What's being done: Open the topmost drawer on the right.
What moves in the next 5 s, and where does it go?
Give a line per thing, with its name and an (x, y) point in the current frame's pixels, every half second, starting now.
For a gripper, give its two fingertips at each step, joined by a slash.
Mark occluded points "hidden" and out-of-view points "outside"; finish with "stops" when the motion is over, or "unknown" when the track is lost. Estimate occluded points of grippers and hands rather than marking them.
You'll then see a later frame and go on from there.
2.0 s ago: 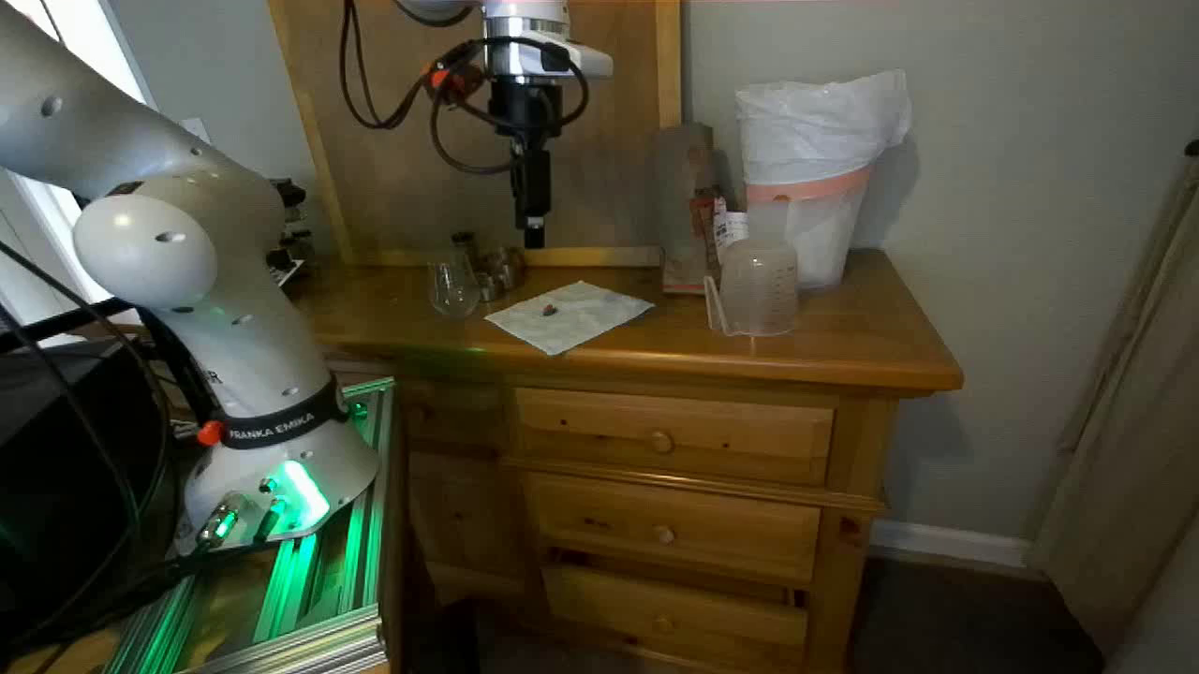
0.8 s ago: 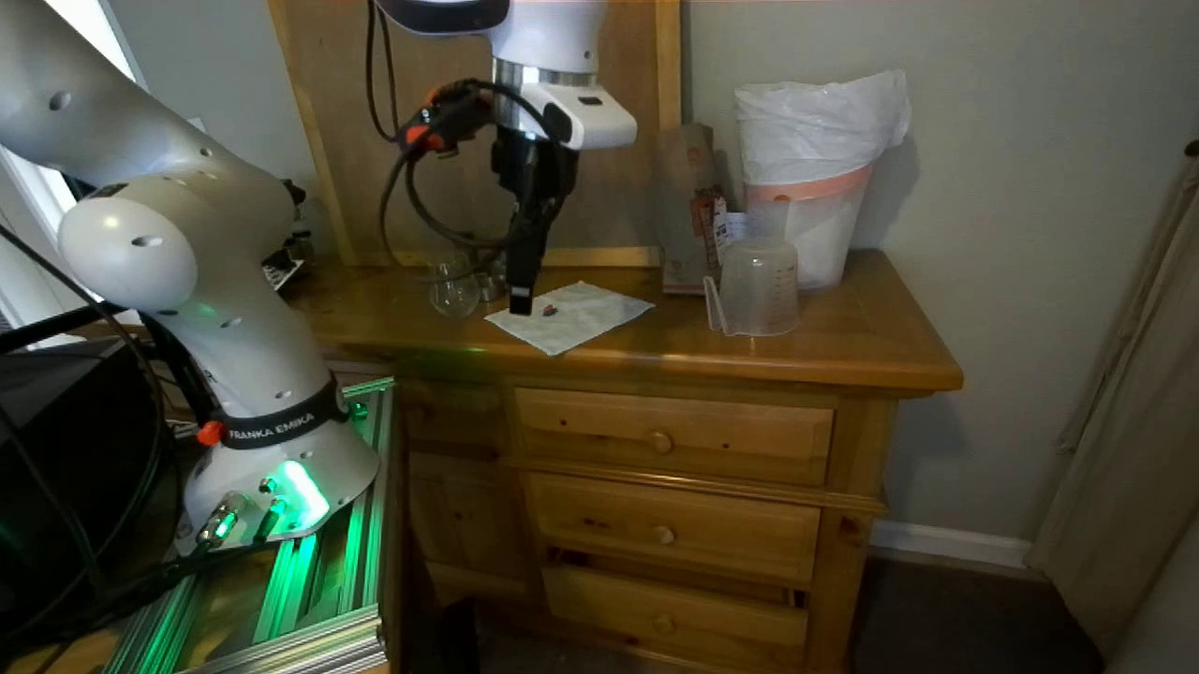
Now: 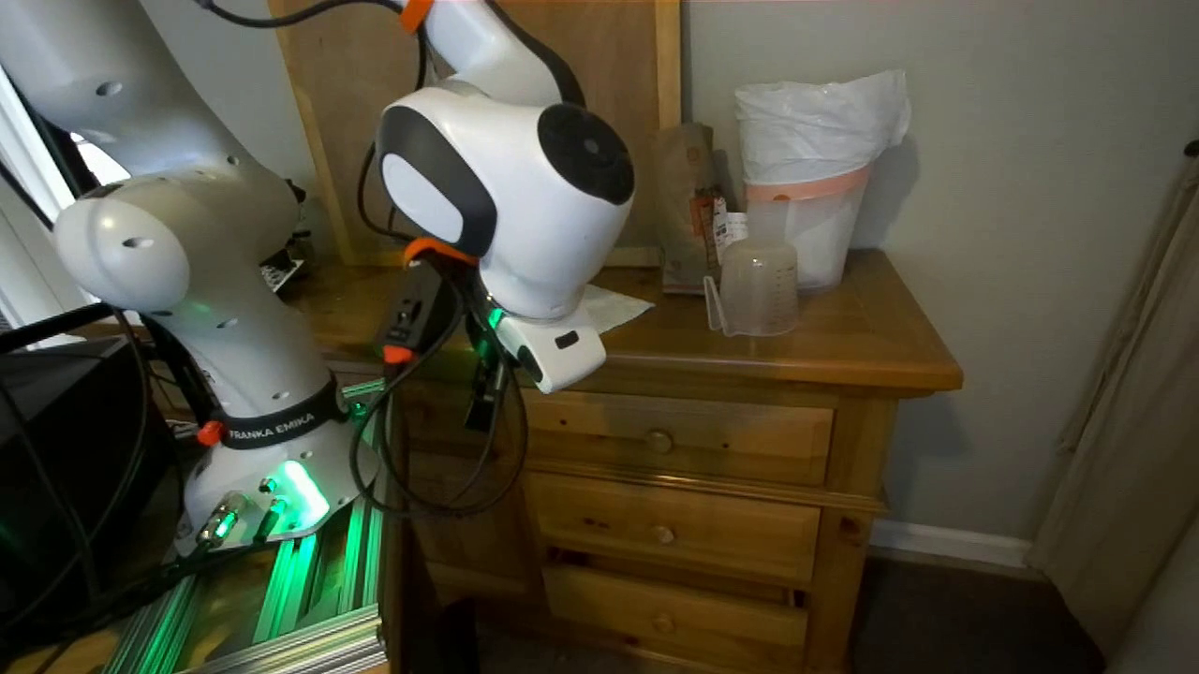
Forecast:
gripper: (473, 420)/(491, 357) (475, 422)/(493, 359) (481, 441)/(499, 376) (507, 452)/(521, 387) (535, 467)/(549, 404) (546, 460)/(561, 398) (573, 455)/(585, 395) (580, 464)/(594, 409) (587, 463)/(603, 413) (595, 465)/(614, 420) (596, 464)/(614, 419)

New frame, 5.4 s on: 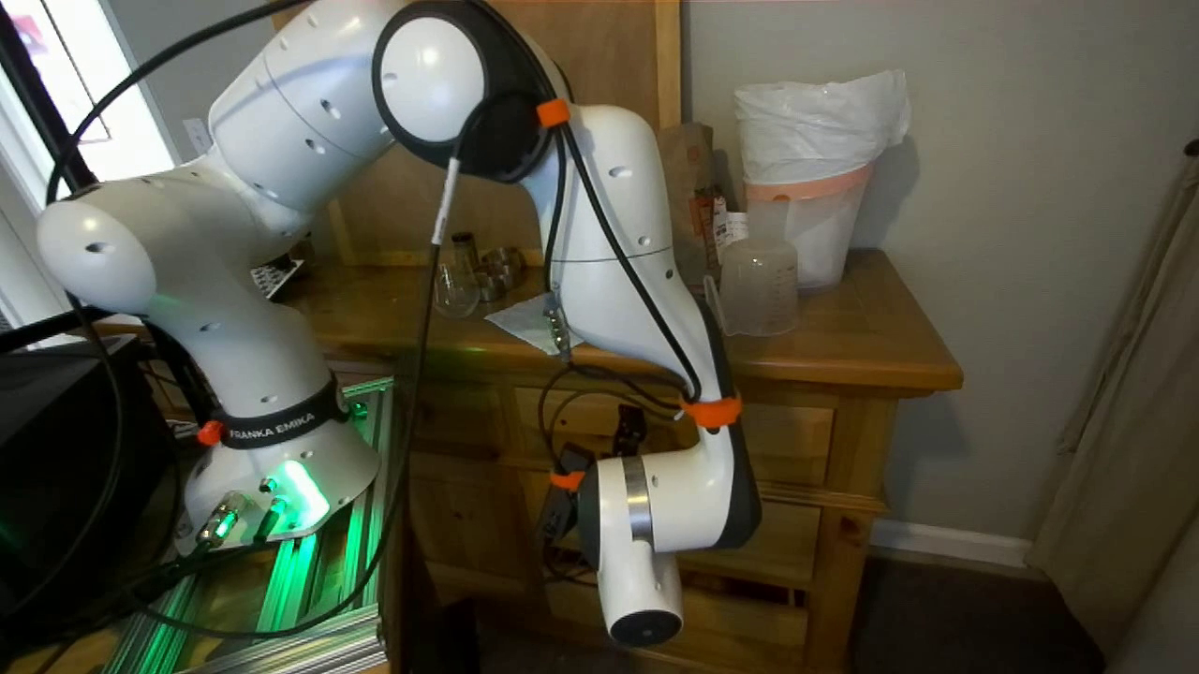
gripper: (603, 456)/(619, 412) (621, 456)/(637, 413) (621, 465)/(638, 424) (627, 463)/(644, 423) (636, 448)/(646, 426) (634, 440)/(638, 431) (637, 448)/(648, 423) (644, 455)/(659, 419) (644, 454)/(653, 434) stops

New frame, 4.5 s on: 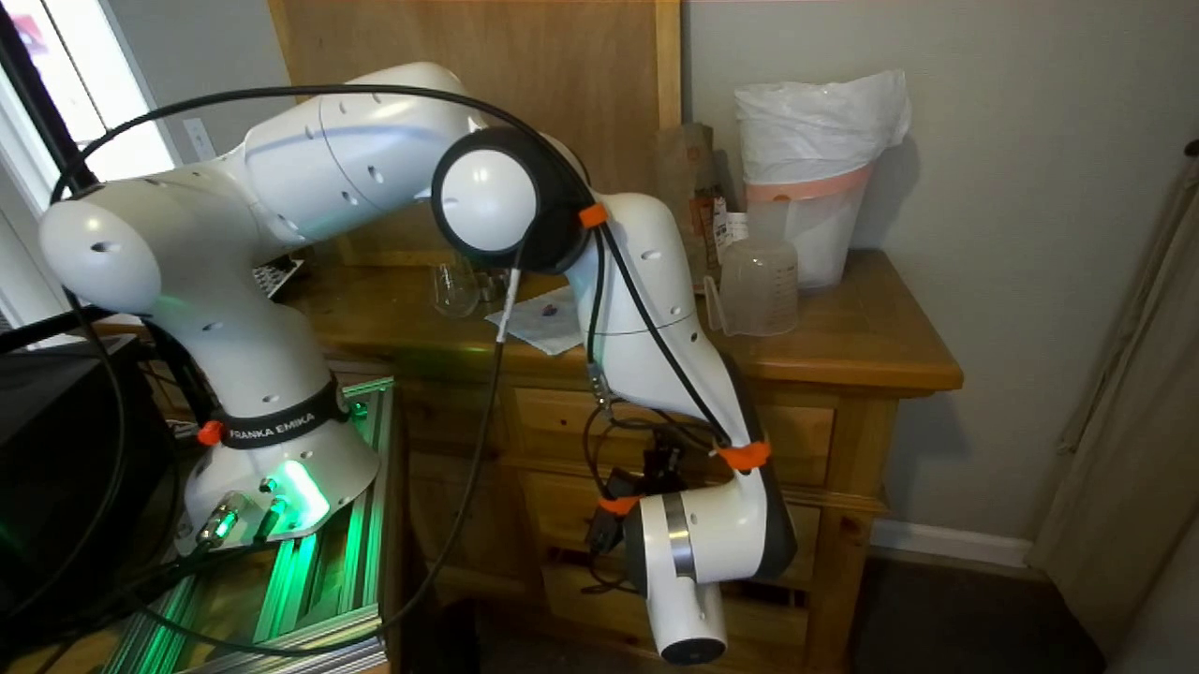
gripper: (644, 454)/(653, 434) (643, 458)/(653, 438) (640, 469)/(650, 447) (642, 482)/(651, 460) (657, 500)/(669, 470) (648, 494)/(668, 451) (647, 479)/(666, 440) (645, 482)/(663, 447) (647, 479)/(660, 456) (651, 479)/(661, 461) (645, 492)/(667, 454)

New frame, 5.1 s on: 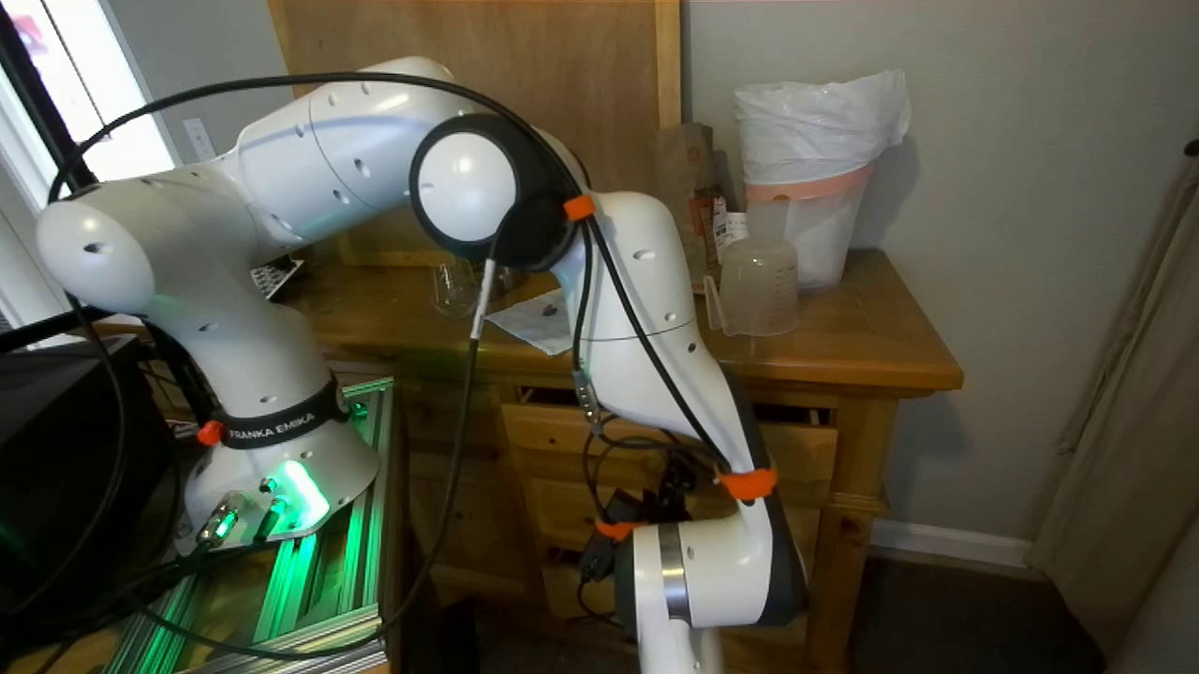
wooden drawer with round knob: (669, 449) (669, 449) (669, 449) (669, 449) (669, 449) (668, 452) (666, 459) (665, 465) stops
gripper: (644, 493)/(667, 453) (642, 485)/(664, 448) (643, 477)/(659, 451) (643, 476)/(659, 451) (643, 476)/(656, 456) (643, 478)/(655, 458) (639, 491)/(652, 470) (636, 503)/(649, 481) (634, 509)/(648, 487) (632, 517)/(646, 494) (631, 523)/(652, 487)

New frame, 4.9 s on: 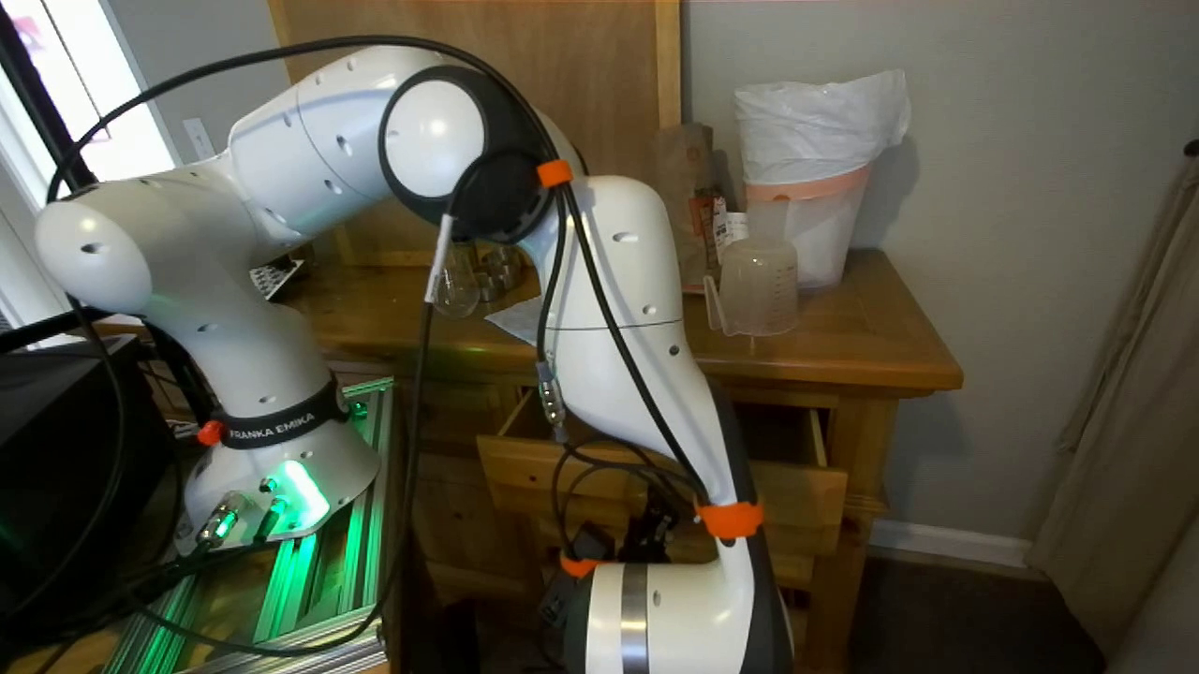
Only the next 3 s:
gripper: (631, 520)/(649, 492) (629, 517)/(653, 468) (613, 496)/(630, 439) (597, 464)/(599, 404) (595, 431)/(592, 372) (597, 402)/(594, 344) (604, 368)/(602, 311)

